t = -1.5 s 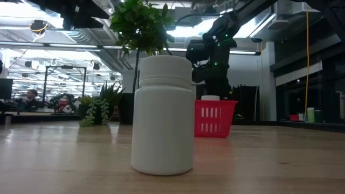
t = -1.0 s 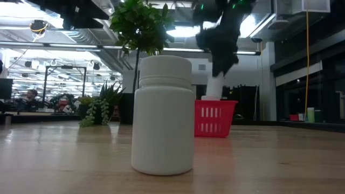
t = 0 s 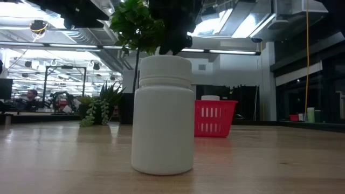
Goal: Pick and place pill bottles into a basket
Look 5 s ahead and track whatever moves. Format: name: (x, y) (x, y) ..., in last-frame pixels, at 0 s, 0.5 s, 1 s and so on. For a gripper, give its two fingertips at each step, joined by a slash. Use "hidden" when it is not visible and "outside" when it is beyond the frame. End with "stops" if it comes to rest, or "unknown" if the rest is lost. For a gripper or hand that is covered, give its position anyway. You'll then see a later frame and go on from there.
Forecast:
white pill bottle: (162, 63) hidden hidden hidden (190, 113) stops
robot's left gripper: (104, 26)/(109, 20) (104, 26)/(109, 20) (104, 26)/(109, 20) (104, 26)/(109, 20) (104, 26)/(109, 20) (104, 26)/(109, 20) (104, 26)/(109, 20) (104, 27)/(109, 19) (104, 25)/(108, 19) (103, 27)/(108, 19) (95, 45)/(101, 38)
robot's right gripper: (161, 47)/(164, 53) (168, 64)/(171, 69) (166, 63)/(169, 68) (166, 70)/(169, 75) (169, 80)/(172, 84) (170, 94)/(173, 97) (167, 91)/(173, 97) (173, 42)/(178, 46) outside outside outside/(341, 34)

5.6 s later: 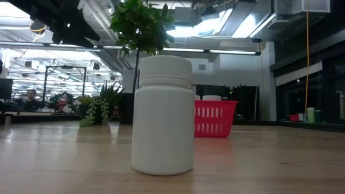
white pill bottle: hidden hidden hidden hidden hidden (236, 47) (228, 63) (218, 82) (215, 95) (216, 96) (217, 102)
robot's right gripper: outside outside outside outside outside (260, 28)/(262, 38) (221, 52)/(224, 56) (220, 72)/(223, 74) (219, 83)/(221, 84) (221, 84)/(223, 86) (221, 88)/(223, 90)

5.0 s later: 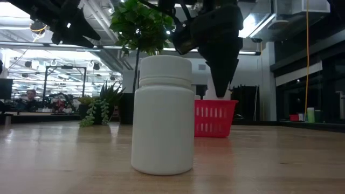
white pill bottle: (217, 102) (214, 109) (212, 114) stops
white pill bottle: (163, 115) (163, 115) (163, 115) (163, 115) (163, 115) (163, 115) (163, 115) (161, 114) (160, 84) (168, 46) (177, 65)
robot's right gripper: (221, 88)/(223, 90) (222, 85)/(224, 89) (199, 21)/(203, 29) outside outside outside/(161, 20) (131, 59)/(165, 93) (143, 62)/(171, 95) (162, 56)/(172, 76) (175, 9)/(181, 21) (181, 54)/(185, 57)

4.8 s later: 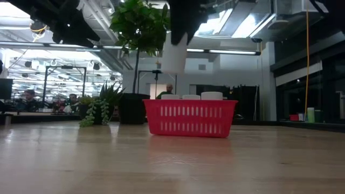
white pill bottle: (175, 53) (181, 83) (186, 101) (189, 105) (190, 108) (188, 112) stops
robot's right gripper: (176, 36)/(181, 42) (180, 66)/(184, 69) (188, 88)/(191, 89) (193, 87)/(196, 89) (193, 87)/(197, 89) (192, 86)/(198, 90) (151, 5)/(161, 27) outside outside outside outside

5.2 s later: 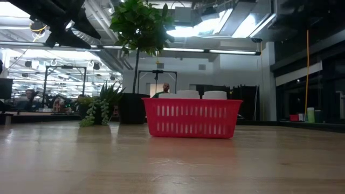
robot's left gripper: (92, 48)/(100, 39) (91, 48)/(101, 38) (91, 48)/(100, 39) (91, 48)/(100, 39) (94, 42)/(103, 30) outside outside outside (65, 36)/(43, 12) outside outside
robot's right gripper: (282, 0)/(275, 17) (271, 29)/(263, 42) (284, 31)/(273, 40) (283, 34)/(282, 35) stops

